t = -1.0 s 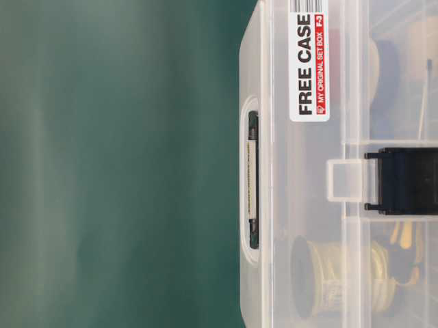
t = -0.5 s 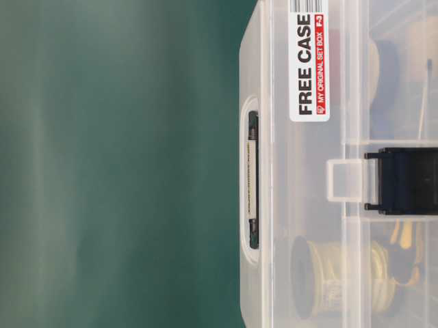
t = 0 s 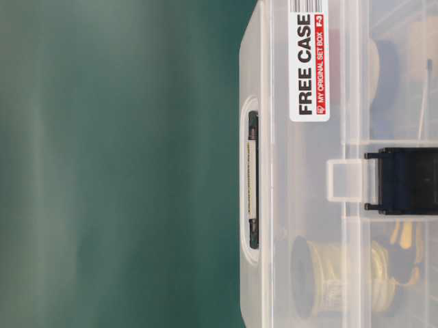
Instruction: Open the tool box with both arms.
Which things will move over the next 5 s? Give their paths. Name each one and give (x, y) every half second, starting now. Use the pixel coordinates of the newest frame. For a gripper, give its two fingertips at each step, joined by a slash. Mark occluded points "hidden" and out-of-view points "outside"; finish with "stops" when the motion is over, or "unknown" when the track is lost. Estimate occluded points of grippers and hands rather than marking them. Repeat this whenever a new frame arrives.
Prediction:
translucent plastic toolbox lid: (296, 167) (296, 169) (296, 169) (291, 168) (261, 166) (235, 167) (219, 170) (213, 172) (219, 173) (231, 176) (239, 177)
black robot gripper: outside outside outside outside outside outside (171, 12)/(188, 7) (173, 18)/(186, 14) (185, 22)/(194, 18) (203, 20)/(211, 16) (212, 14)/(219, 10)

